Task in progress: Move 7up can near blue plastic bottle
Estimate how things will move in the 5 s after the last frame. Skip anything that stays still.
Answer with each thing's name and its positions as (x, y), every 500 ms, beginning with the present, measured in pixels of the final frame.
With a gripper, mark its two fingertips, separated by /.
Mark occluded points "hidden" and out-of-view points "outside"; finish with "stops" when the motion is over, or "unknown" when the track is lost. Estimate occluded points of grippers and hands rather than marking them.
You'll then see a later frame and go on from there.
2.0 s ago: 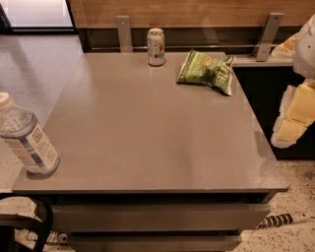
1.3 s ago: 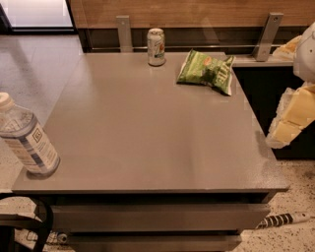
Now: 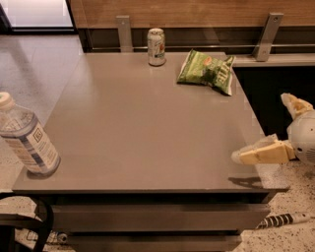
robot gripper: (234, 157)/(283, 96) (253, 116)/(307, 64) (245, 104)/(313, 62) (243, 101)/(313, 55) (228, 93)/(296, 50) (207, 82)/(268, 46) (186, 72)/(241, 42) (175, 65)/(228, 35) (165, 58)/(214, 29) (160, 50)/(205, 22) (158, 47)/(199, 23)

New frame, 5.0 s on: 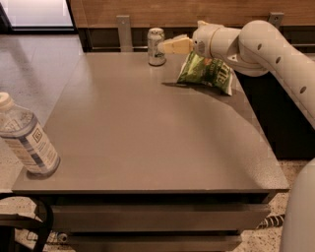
7up can: (156, 47) (156, 47) (156, 47) (156, 47) (156, 47) (155, 47) (154, 47) (153, 47) (152, 45) (155, 42) (162, 33)
robot gripper: (158, 47)/(199, 23) (156, 48)/(195, 24) (150, 48)/(187, 23) (145, 48)/(180, 24) (143, 50)/(177, 30) (142, 47)/(166, 33) (142, 44)/(156, 36) (141, 43)/(154, 35) (141, 42)/(154, 34) (143, 38)/(156, 29) (149, 30)/(164, 19)

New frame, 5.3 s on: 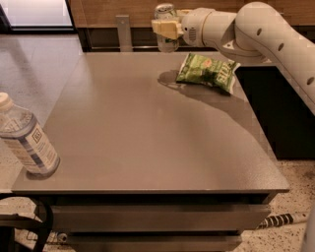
7up can: (167, 28) (160, 40) (147, 57) (134, 70) (121, 82) (108, 95) (99, 109) (92, 121) (88, 126) stops
robot gripper: (153, 24)/(170, 13) (145, 37)/(163, 24) (132, 55)/(150, 40) (118, 67)/(137, 52) (103, 80)/(123, 63) (88, 94)/(110, 75) (79, 108)/(100, 89) (71, 122)/(94, 102) (68, 127)/(92, 106) (67, 129)/(92, 107) (66, 130)/(92, 108)

